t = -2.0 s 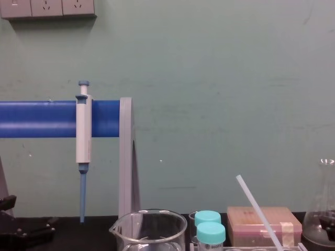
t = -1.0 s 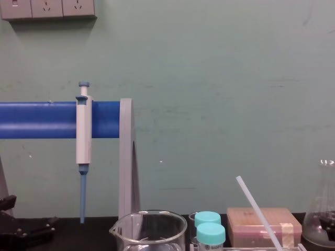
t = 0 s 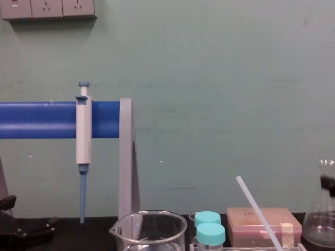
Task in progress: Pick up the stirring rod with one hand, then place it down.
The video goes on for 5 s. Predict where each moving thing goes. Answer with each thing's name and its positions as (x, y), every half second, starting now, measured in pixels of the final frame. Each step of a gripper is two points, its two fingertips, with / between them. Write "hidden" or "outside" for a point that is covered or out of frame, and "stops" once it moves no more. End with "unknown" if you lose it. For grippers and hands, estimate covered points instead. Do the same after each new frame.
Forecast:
translucent white stirring rod: (275, 241) (275, 241) (275, 241) (275, 241) (275, 241) (275, 241) (275, 241) (275, 238) (274, 225) (283, 211) (295, 148)
right gripper: (323, 182)/(334, 176) (301, 168)/(330, 161) (270, 215)/(293, 197) (247, 225)/(271, 205) (241, 225)/(265, 205) (244, 222)/(262, 207) (250, 218)/(259, 210) (255, 212)/(260, 208) (257, 197)/(263, 193) (269, 181)/(276, 178) (286, 116)/(293, 114)

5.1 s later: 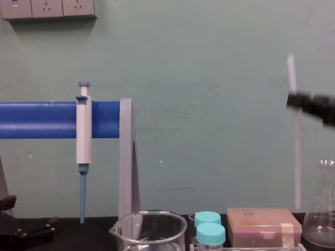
translucent white stirring rod: (297, 133) (299, 93) (297, 97) (296, 99) (293, 102) (288, 106) (287, 108) (288, 111) (287, 113) (284, 119) (282, 125)
right gripper: (289, 101)/(296, 99) (295, 58)/(300, 58) (292, 62)/(298, 61) (290, 63)/(297, 62) (287, 65)/(294, 65) (282, 70)/(288, 69) (281, 72)/(287, 72) (282, 75)/(288, 74) (280, 78)/(286, 77) (276, 84)/(283, 83) (275, 90)/(282, 89)

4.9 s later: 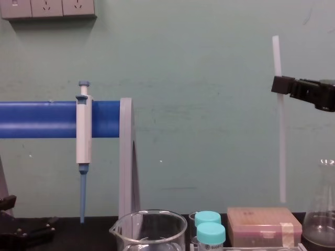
translucent white stirring rod: (282, 120) (284, 145) (290, 171) (290, 180) (290, 189) (289, 198) (288, 216) (287, 231) (284, 237) (275, 241) (275, 241)
right gripper: (275, 85)/(282, 84) (276, 110)/(283, 109) (280, 138)/(288, 135) (281, 146)/(289, 143) (280, 157)/(288, 153) (280, 167)/(287, 163) (279, 185)/(286, 181) (277, 201)/(284, 197) (274, 207)/(283, 202) (269, 204)/(288, 192) (290, 192)/(314, 180)

